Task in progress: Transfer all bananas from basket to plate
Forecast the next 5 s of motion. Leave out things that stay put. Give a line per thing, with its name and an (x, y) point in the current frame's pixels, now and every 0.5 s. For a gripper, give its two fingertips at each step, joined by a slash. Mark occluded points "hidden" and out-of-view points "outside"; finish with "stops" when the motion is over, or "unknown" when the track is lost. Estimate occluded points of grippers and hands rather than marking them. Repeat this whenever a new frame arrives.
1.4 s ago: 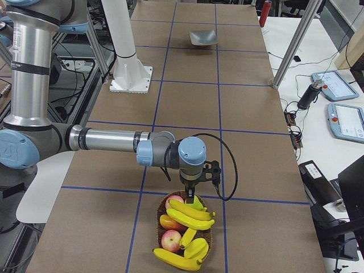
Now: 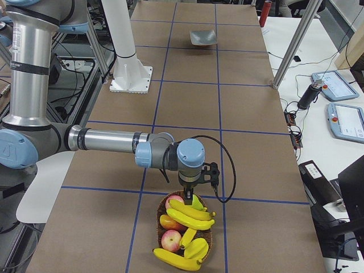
robot's right gripper: (188, 179)/(188, 200) (189, 179)/(189, 200) (188, 181)/(188, 202) (193, 189)/(192, 212) (201, 231)/(195, 258) (201, 250)/outside (197, 252)/outside (198, 248)/outside (196, 246)/(188, 270) (196, 250)/outside (201, 252)/outside

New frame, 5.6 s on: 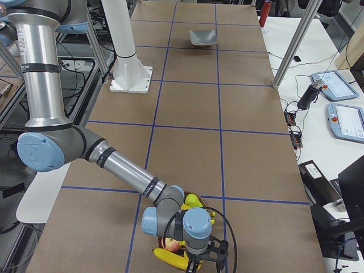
large yellow banana: (177, 260) (177, 260) (177, 260) (177, 260) (177, 259) (178, 259) (179, 258) (180, 256) (172, 263) (205, 207) (232, 146)
robot's right gripper: (199, 250)/outside (198, 251)/outside (198, 253)/(193, 272) (197, 254)/(193, 271) (197, 255)/(192, 272) (196, 258)/(193, 269) (199, 257)/(196, 266) (199, 255)/(197, 265) (196, 260)/(193, 271) (230, 218)/(228, 229) (249, 144)/(247, 152)

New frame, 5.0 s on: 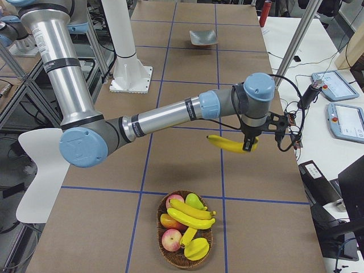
large yellow banana: (232, 144) (221, 108) (210, 71) (206, 64) (202, 57) (202, 53) (203, 51) (203, 50) (203, 49) (203, 49) (203, 46)
robot's left gripper: outside/(219, 4) (225, 10)/(224, 14) (220, 27)/(221, 30) (214, 31)/(219, 31) (205, 36)/(211, 34) (198, 42)/(205, 39) (196, 45)/(202, 42) (194, 47)/(200, 45) (193, 48)/(198, 46) (193, 50)/(195, 49) (192, 50)/(194, 49)
robot's right gripper: (249, 143)/(247, 151) (239, 98)/(237, 104) (222, 71)/(219, 76) (211, 57)/(209, 62) (210, 54)/(208, 59) (212, 49)/(209, 54) (211, 46)/(209, 52) (210, 45)/(208, 51) (210, 46)/(207, 51) (210, 44)/(207, 51) (212, 39)/(206, 53)

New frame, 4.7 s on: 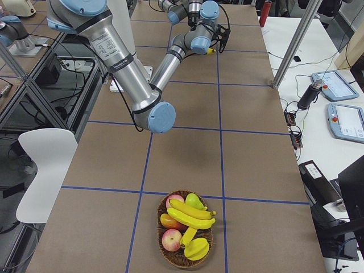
large yellow banana: (204, 49) (202, 43) (200, 36) (200, 34) (201, 34) (202, 34) (203, 36) stops
robot's left gripper: (192, 50)/(194, 49) (193, 49)/(195, 49) (196, 40)/(199, 40) (201, 34)/(204, 34) (203, 36)/(207, 36) (201, 34)/(205, 35) (200, 32)/(205, 33) (202, 27)/(208, 29) (212, 18)/(217, 22) stops
robot's right gripper: (211, 41)/(206, 52) (215, 40)/(209, 54) (222, 48)/(215, 62) (225, 55)/(218, 69) (225, 55)/(218, 70) (225, 55)/(218, 70) (226, 56)/(219, 70) (229, 64)/(222, 78) (231, 94)/(228, 110) (230, 133)/(230, 150) (222, 158)/(220, 175)

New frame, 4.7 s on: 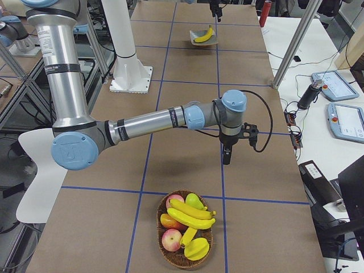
robot's left gripper: (214, 17)/(219, 22) (214, 18)/(219, 22) (213, 20)/(218, 25) (214, 22)/(218, 26) (214, 24)/(219, 28) stops
robot's right gripper: (227, 146)/(226, 163) (216, 166)/(216, 182) (202, 179)/(206, 196) (191, 184)/(197, 201) (184, 191)/(192, 207) (180, 193)/(188, 209) (175, 196)/(185, 211) (174, 197)/(183, 212) (173, 199)/(181, 211) (173, 201)/(180, 212) (173, 203)/(179, 212)

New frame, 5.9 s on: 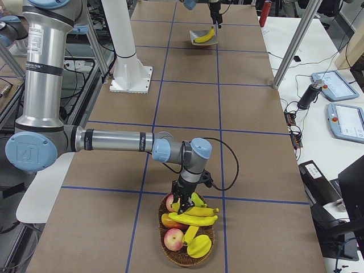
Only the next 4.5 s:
slender darker yellow banana: (195, 210) (198, 207) (201, 204) (207, 197) (226, 170) (227, 138) (220, 105) (213, 75) (208, 68) (203, 61)
curved bright yellow banana: (193, 220) (195, 221) (197, 223) stops
robot's left gripper: (215, 25)/(219, 29) (214, 26)/(219, 29) (213, 27)/(218, 31) (213, 28)/(217, 32) (213, 28)/(218, 32) (216, 29)/(221, 32) (217, 35)/(222, 37) (212, 41)/(215, 42) (204, 49)/(205, 48) (201, 53)/(201, 51)
robot's right gripper: (174, 205)/(179, 213) (176, 208)/(181, 216) (179, 206)/(184, 214) (184, 193)/(189, 201) (205, 166)/(209, 174) (219, 123)/(222, 130) (209, 89)/(212, 95) (197, 70)/(200, 75) (192, 62)/(196, 68) (188, 58)/(192, 64)

